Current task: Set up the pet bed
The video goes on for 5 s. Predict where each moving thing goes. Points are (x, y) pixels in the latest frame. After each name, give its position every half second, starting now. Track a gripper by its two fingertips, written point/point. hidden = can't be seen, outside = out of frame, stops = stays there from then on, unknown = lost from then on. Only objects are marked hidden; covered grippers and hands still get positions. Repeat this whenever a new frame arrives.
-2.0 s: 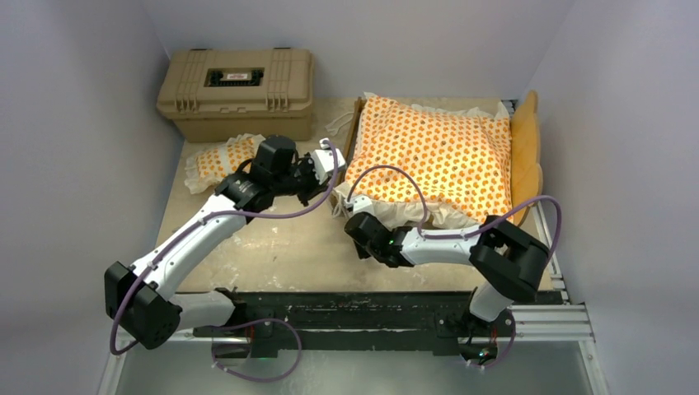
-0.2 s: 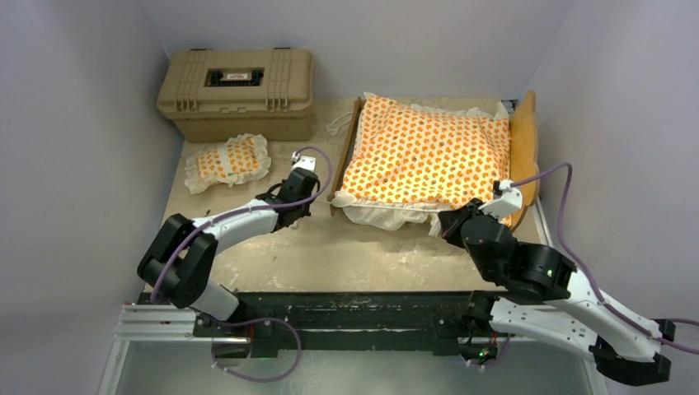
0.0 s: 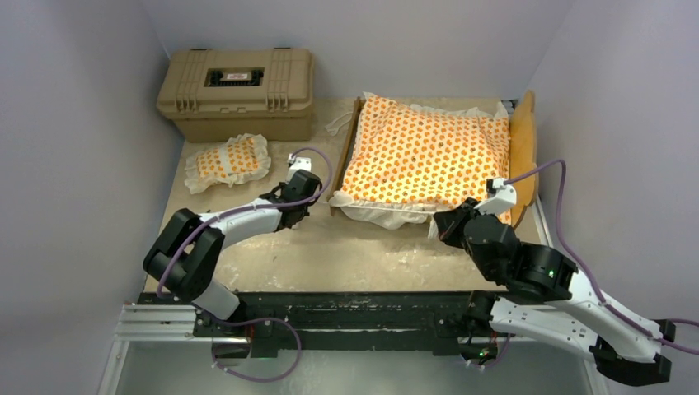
robot's left gripper: (292, 204)/(293, 204) (287, 206)/(288, 207) (277, 192)/(300, 193) (306, 203)/(335, 208) (275, 205)/(303, 202) (256, 211)/(282, 204) (258, 212)/(285, 204) (259, 212)/(285, 204) (262, 214)/(288, 208) (279, 209)/(304, 208) (303, 202)/(325, 207)
robot's right gripper: (438, 212)/(438, 212) (460, 204)/(460, 204) (369, 230)/(384, 225) (368, 200)/(389, 197) (332, 228)/(347, 217) (314, 233)/(324, 225) (316, 222)/(324, 216) (320, 222)/(328, 216) (322, 221)/(322, 221) (344, 239)/(344, 239) (348, 243)/(348, 243)

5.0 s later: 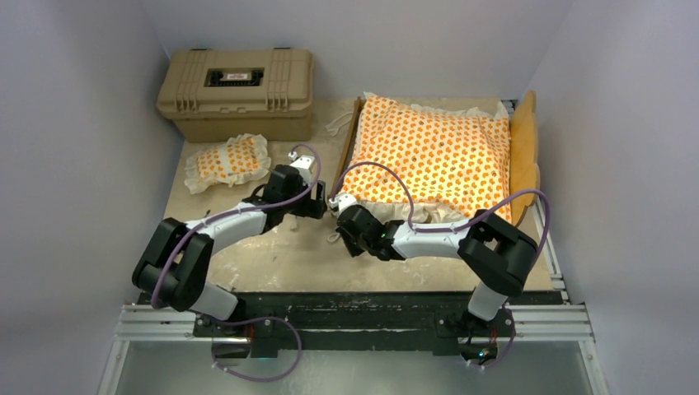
robot's left gripper: (303, 202)/(326, 207) (301, 206)/(322, 213) (321, 207)/(333, 215) (324, 209)/(325, 210) (324, 209)/(327, 210) (318, 207)/(325, 210) (315, 211)/(327, 216) (317, 211)/(331, 220) (331, 208)/(336, 214) (326, 215)/(328, 216) (344, 210)/(351, 216)
robot's right gripper: (348, 243)/(348, 243) (347, 242)/(347, 242) (349, 241)/(349, 241) (359, 249)/(359, 249) (356, 247)/(363, 243) (338, 242)/(349, 234) (346, 234)/(346, 234) (348, 233)/(348, 233) (347, 231)/(347, 231) (348, 233)/(348, 233) (353, 234)/(353, 234)

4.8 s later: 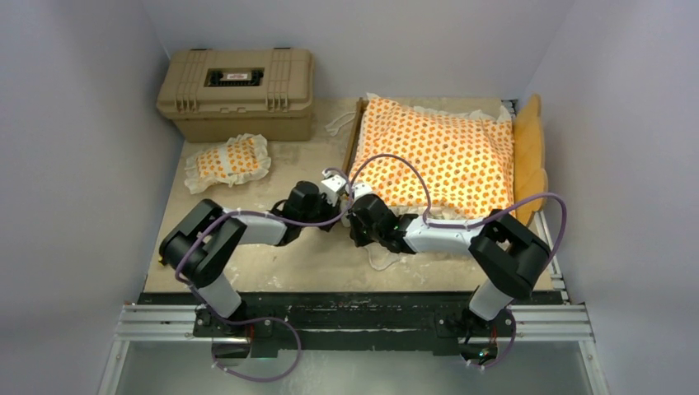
robot's left gripper: (339, 215)/(342, 217) (327, 191)/(339, 201) (322, 204)/(335, 215) (323, 212)/(326, 214) (312, 220)/(313, 221) (317, 192)/(318, 192) (327, 155)/(328, 155) (326, 135)/(333, 137) (315, 187)/(331, 184) (323, 190)/(337, 187) (328, 181)/(329, 180)
robot's right gripper: (352, 234)/(352, 234) (353, 232)/(353, 232) (353, 232)/(353, 232) (353, 231)/(353, 231) (356, 232)/(356, 232) (385, 220)/(385, 220) (389, 211)/(389, 211) (390, 229)/(390, 229) stops

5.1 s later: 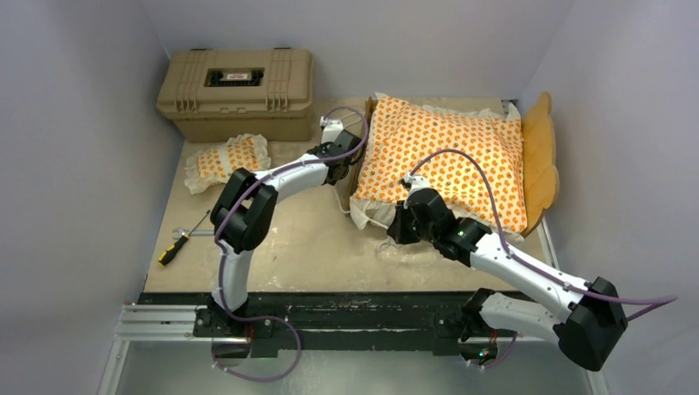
robot's left gripper: (327, 168)/(328, 168) (334, 111)/(335, 111) (335, 108)/(336, 108) (304, 120)/(320, 119) (312, 147)/(343, 147) (347, 205)/(371, 209) (353, 203)/(355, 203) (338, 188)/(340, 188) stops
robot's right gripper: (389, 230)/(389, 230) (388, 241)/(388, 241) (383, 252)/(383, 252) (367, 247)/(376, 244) (396, 185)/(428, 185) (430, 169)/(464, 177) (431, 171)/(465, 179) (427, 187)/(460, 197) (431, 214)/(450, 227) (446, 226)/(447, 226) (465, 219)/(465, 219)

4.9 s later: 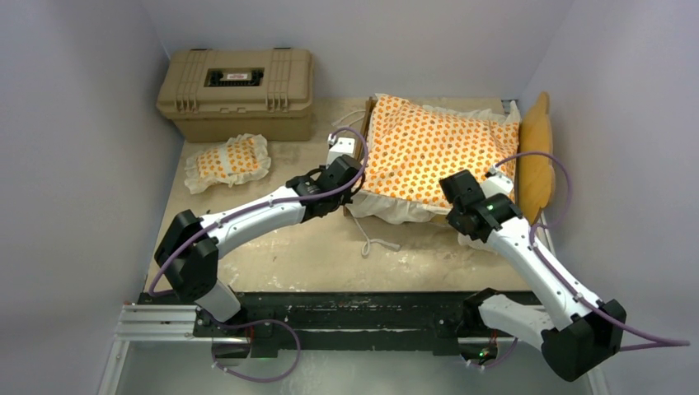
robot's left gripper: (340, 188)/(341, 188) (338, 185)/(341, 186) (311, 177)/(340, 182) (322, 176)/(346, 178) (307, 224)/(317, 223) (299, 204)/(320, 199) (316, 188)/(335, 183) (304, 203)/(321, 197) (309, 171)/(334, 165) (356, 154)/(371, 153) (323, 168)/(341, 166)
robot's right gripper: (462, 221)/(462, 221) (478, 216)/(481, 217) (460, 210)/(484, 221) (427, 169)/(449, 174) (418, 174)/(440, 176) (416, 173)/(438, 174) (415, 172)/(437, 173) (418, 172)/(442, 174) (422, 147)/(449, 151) (393, 109)/(416, 111) (362, 135)/(384, 134)

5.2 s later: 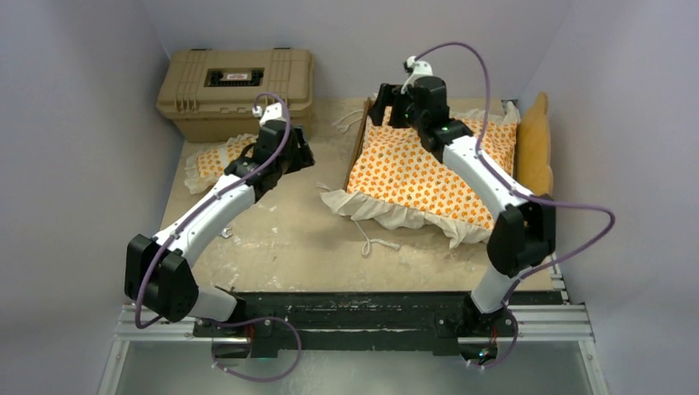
small orange-patterned pillow: (227, 161) (227, 161) (227, 161) (232, 166) (244, 173) (260, 169) (282, 159) (313, 140) (372, 130) (485, 136) (499, 153)
robot's left gripper: (288, 159)/(310, 153) (215, 184)/(229, 165) (222, 188)/(230, 173) (226, 170)/(226, 169) (240, 155)/(241, 155) (272, 165)/(273, 164) (281, 166)/(282, 166) (261, 156)/(285, 148) (229, 159)/(261, 153) (243, 181)/(274, 177) (243, 178)/(275, 175)
robot's right gripper: (370, 111)/(395, 111) (392, 131)/(422, 130) (397, 139)/(428, 136) (392, 151)/(422, 143) (344, 180)/(367, 155) (295, 212)/(312, 181) (278, 188)/(290, 173) (290, 181)/(290, 181) (412, 105)/(412, 105) (495, 124)/(495, 124) (519, 152)/(523, 154)

